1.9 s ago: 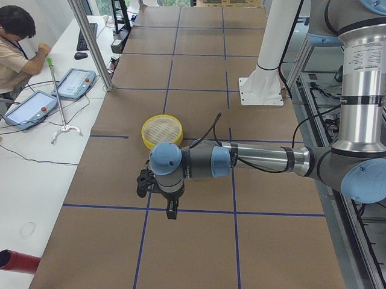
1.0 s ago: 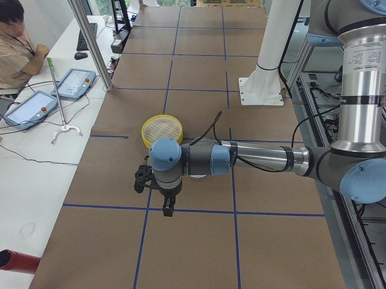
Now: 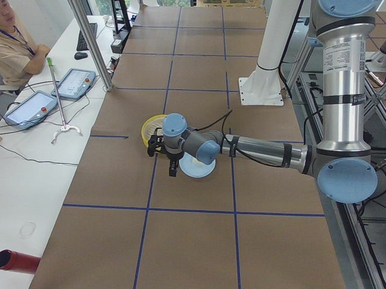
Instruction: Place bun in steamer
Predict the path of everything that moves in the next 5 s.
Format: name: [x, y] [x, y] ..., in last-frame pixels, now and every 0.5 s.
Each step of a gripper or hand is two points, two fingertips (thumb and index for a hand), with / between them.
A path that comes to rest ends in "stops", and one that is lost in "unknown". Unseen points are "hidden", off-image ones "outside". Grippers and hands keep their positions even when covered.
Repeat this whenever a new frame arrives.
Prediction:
small cream bun: [200, 160] [200, 160] [200, 160] [200, 160] [200, 160] [200, 159] [188, 150] [174, 139] [164, 132] stops
black robot gripper: [173, 176]/[173, 172] [183, 172]/[183, 167] [193, 167]/[193, 163] [196, 167]/[197, 162] [196, 166]/[197, 161] [197, 163]/[197, 159] [186, 154]/[186, 150] [172, 143]/[173, 140] [161, 136]/[162, 132] [160, 134]/[161, 130] [158, 134]/[159, 130]

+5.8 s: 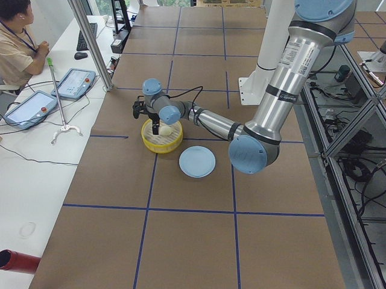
black robot gripper: [156, 134]/[156, 129] [151, 146]/[152, 141] [152, 185]/[153, 180] [154, 221]/[155, 215] [161, 225]/[161, 220] [163, 225]/[164, 219] [164, 223]/[165, 218] [164, 225]/[165, 219] [165, 226]/[166, 220] stops
human hand on the left: [44, 43]/[48, 45] [48, 40]/[52, 41] [49, 39]/[53, 41] [49, 39]/[53, 41] [47, 39]/[51, 41] [40, 27]/[44, 28] [32, 13]/[36, 13] [28, 14]/[31, 10] [27, 18]/[29, 13] [36, 35]/[38, 34] [45, 52]/[48, 56]

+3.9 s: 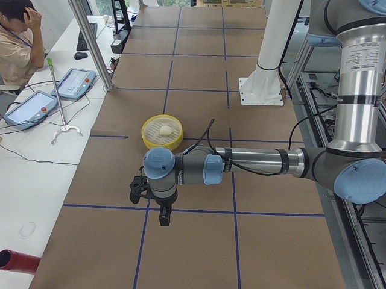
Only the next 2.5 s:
black robot gripper: [165, 226]/[165, 220] [166, 226]/[167, 220] [167, 225]/[168, 220] [168, 222]/[169, 217] [168, 219]/[169, 214] [168, 218]/[169, 213]
human hand on the left: [25, 15]/[27, 8] [34, 32]/[36, 30] [43, 49]/[46, 52] [46, 56]/[49, 60] stops

